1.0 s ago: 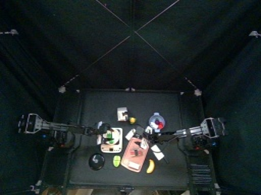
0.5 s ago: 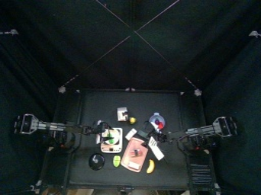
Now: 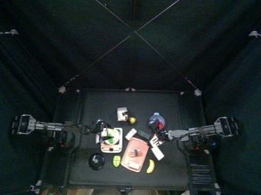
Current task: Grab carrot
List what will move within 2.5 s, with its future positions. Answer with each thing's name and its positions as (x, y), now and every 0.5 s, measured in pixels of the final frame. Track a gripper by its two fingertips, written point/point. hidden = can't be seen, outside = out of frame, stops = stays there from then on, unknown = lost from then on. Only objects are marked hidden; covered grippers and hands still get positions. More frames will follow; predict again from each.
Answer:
robot's right gripper: (147, 144)/(152, 139) (151, 137)/(159, 134) stops

